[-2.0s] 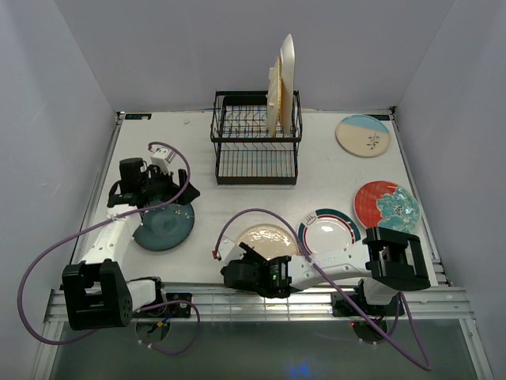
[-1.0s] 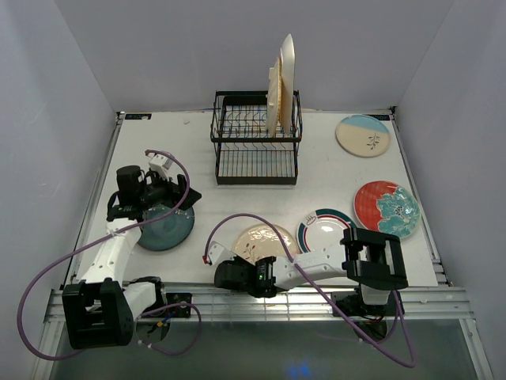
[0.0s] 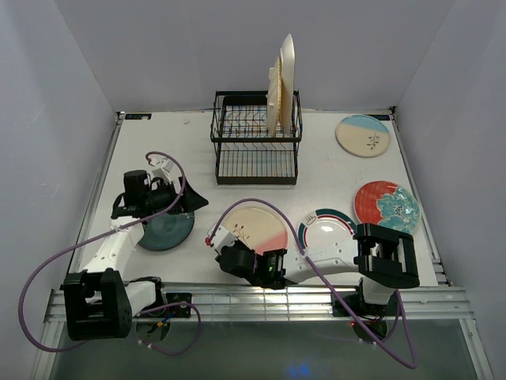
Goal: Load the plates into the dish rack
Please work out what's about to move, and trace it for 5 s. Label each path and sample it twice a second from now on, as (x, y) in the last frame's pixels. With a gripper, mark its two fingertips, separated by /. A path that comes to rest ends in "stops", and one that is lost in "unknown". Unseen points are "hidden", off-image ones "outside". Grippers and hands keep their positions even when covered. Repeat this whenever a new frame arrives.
cream and pink plate: (254, 233) (245, 227) (239, 224) (235, 223) (235, 223) (229, 218) (221, 211) (211, 180) (205, 145) (208, 114) (235, 106)
robot's left gripper: (192, 203)/(207, 202) (205, 219)/(219, 213) (210, 225)/(222, 218) (212, 225)/(218, 221) (216, 223)/(218, 221) (214, 221)/(216, 219) (204, 211)/(207, 211) (191, 181)/(194, 182) (182, 147)/(186, 148) (184, 113)/(188, 113) (220, 106)/(225, 106)
robot's right gripper: (228, 249)/(228, 248) (214, 237)/(215, 237) (208, 233)/(208, 233) (206, 235)/(206, 235) (204, 240)/(208, 235) (218, 244)/(231, 228) (246, 240)/(259, 225) (248, 239)/(262, 224) (253, 239)/(268, 225) (258, 237)/(273, 224) (263, 238)/(277, 226)

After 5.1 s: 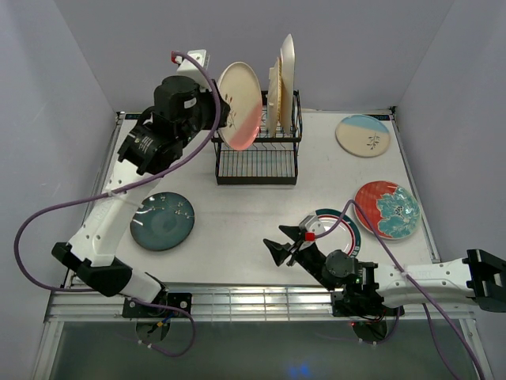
cream and pink plate: (240, 106) (230, 87) (251, 86) (246, 79) (257, 87) (259, 92) (260, 95) (253, 93) (246, 92) (246, 90) (245, 87)
robot's left gripper: (221, 105)/(226, 105) (215, 91)/(220, 91) (239, 86)/(245, 86) (238, 81)/(243, 80) (248, 85)/(254, 85) (251, 91)/(256, 91) (251, 94)/(256, 94) (245, 90)/(250, 90) (241, 93)/(246, 93) (241, 91)/(246, 91) (239, 85)/(244, 85)
robot's right gripper: (263, 239)/(278, 226) (266, 241)/(280, 228) (268, 244)/(286, 227) (270, 244)/(290, 227) (274, 245)/(293, 228) stops

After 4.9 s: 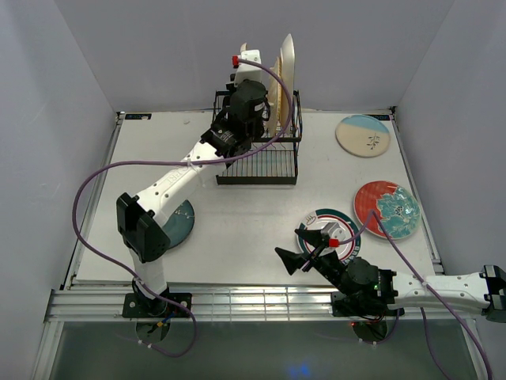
cream and pink plate: (244, 87) (246, 84) (247, 82) (248, 88) (249, 90) (250, 92) (252, 95) (253, 99) stops
robot's left gripper: (240, 86)/(245, 86) (240, 83)/(245, 83) (242, 83)/(247, 82) (243, 89)/(247, 89) (244, 93)/(249, 92) (244, 93)/(249, 93) (247, 97)/(251, 96) (249, 103)/(254, 103) (249, 104)/(254, 103) (247, 100)/(257, 100) (247, 100)/(258, 98)

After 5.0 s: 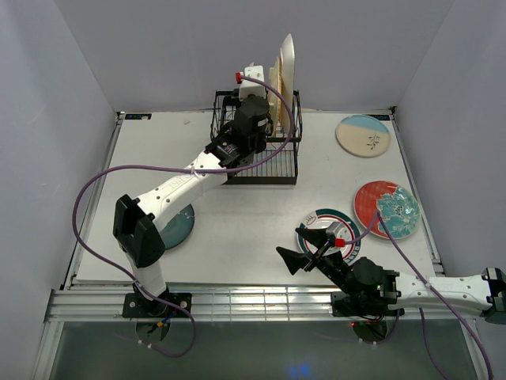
robot's left gripper: (248, 100)/(258, 99) (251, 102)/(262, 101) (254, 103)/(264, 102) (256, 100)/(266, 100) (257, 99)/(267, 99) (241, 89)/(260, 86) (225, 114)/(247, 115) (215, 157)/(239, 167) (226, 189)/(245, 202) stops
robot's right gripper: (277, 247)/(294, 229) (276, 247)/(294, 230) (276, 247)/(294, 230) (276, 247)/(294, 230) (275, 248)/(293, 230) (275, 248)/(293, 230) (277, 246)/(298, 233) (279, 246)/(303, 235) (282, 251)/(307, 241) (289, 253)/(313, 243) (293, 247)/(311, 239)

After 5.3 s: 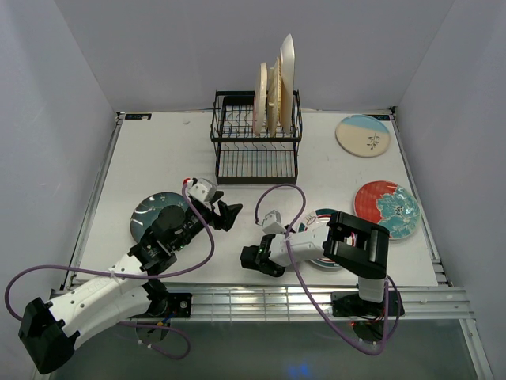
white plate with green and red rim: (328, 239) (313, 238) (298, 237) (278, 230) (248, 206) (227, 143) (220, 102) (232, 95) (241, 91) (247, 94) (250, 98)
robot's left gripper: (223, 192)/(241, 204) (223, 192)/(241, 204) (220, 191)/(239, 203) (203, 185)/(224, 195) (184, 180)/(207, 185) (176, 177)/(201, 182) stops
robot's right gripper: (301, 244)/(307, 241) (303, 242)/(304, 242) (282, 246)/(282, 246) (262, 247)/(262, 246) (243, 229)/(243, 228) (228, 161)/(228, 161) (222, 113)/(222, 113) (232, 97)/(233, 97) (242, 92)/(243, 91) (244, 97)/(244, 97) (249, 101)/(250, 101)

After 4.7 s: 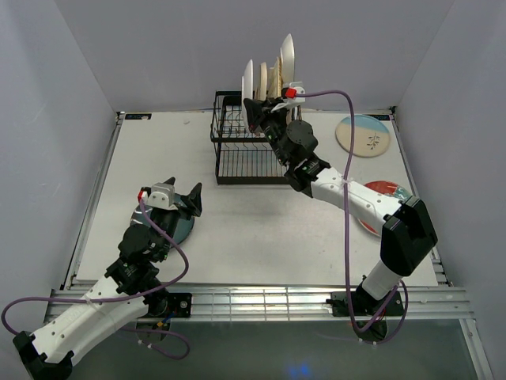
robot's left gripper: (174, 177)/(200, 182) (175, 177)/(200, 183) (175, 177)/(200, 183) (175, 177)/(200, 183) (175, 177)/(200, 183) (176, 177)/(202, 183) (171, 175)/(197, 178) (175, 156)/(202, 158) (166, 175)/(195, 179) stops
robot's right gripper: (246, 99)/(246, 99) (250, 102)/(251, 102) (253, 98)/(256, 98) (251, 99)/(259, 99) (262, 101)/(272, 102) (273, 103)/(288, 103) (289, 109)/(308, 109) (330, 102)/(348, 105) (341, 122)/(359, 126) (333, 139)/(353, 141) (333, 136)/(354, 134)

